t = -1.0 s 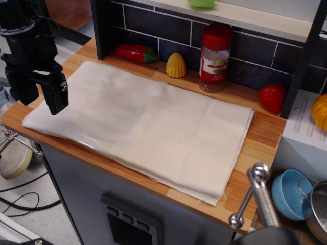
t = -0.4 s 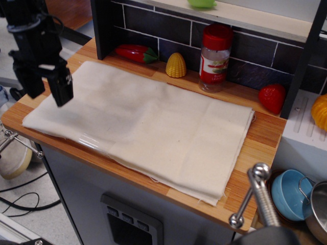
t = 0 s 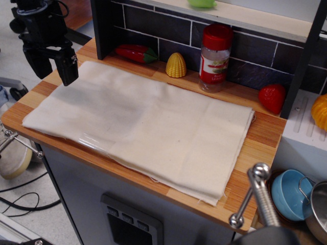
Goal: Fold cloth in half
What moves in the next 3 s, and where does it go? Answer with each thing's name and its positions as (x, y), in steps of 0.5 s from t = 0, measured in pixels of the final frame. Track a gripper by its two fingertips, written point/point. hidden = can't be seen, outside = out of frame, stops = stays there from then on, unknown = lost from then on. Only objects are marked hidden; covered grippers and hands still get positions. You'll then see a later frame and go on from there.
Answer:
cream cloth: (145, 127) (145, 127) (143, 126) (140, 125) (142, 126) (150, 125) (170, 135)
black robot gripper: (46, 76)/(68, 83) (51, 82)/(71, 90) (57, 86)/(71, 92) (61, 84)/(69, 89) (61, 78)/(69, 84) (86, 67)/(96, 73) (125, 76)/(136, 83)

